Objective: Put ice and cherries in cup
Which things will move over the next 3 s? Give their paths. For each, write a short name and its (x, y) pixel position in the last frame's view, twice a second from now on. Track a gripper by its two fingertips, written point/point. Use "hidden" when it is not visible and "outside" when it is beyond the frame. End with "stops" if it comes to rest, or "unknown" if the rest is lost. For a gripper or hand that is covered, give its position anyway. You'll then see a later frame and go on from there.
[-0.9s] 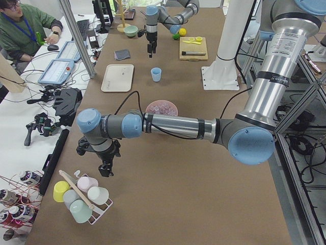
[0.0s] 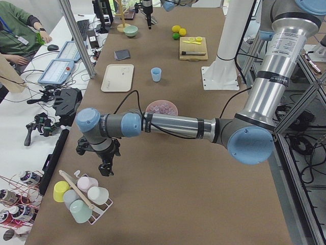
robot's right gripper: (150, 29)/(150, 23) (153, 13)/(151, 7) (157, 2)/outside outside stops

